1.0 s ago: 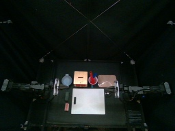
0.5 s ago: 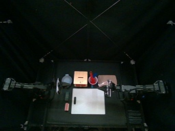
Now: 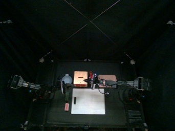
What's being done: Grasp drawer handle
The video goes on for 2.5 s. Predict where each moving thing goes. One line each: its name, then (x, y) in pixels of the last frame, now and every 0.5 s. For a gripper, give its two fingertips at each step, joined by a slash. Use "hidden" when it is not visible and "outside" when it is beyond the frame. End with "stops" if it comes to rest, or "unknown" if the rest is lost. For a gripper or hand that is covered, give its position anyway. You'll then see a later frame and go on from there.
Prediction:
robot's left gripper: (73, 86)/(73, 86) (78, 88)/(78, 88) (81, 89)/(82, 89) (79, 87)/(82, 88) (80, 87)/(83, 86) (81, 85)/(84, 85)
robot's right gripper: (85, 81)/(85, 81) (79, 78)/(79, 78) (78, 79)/(78, 79) stops

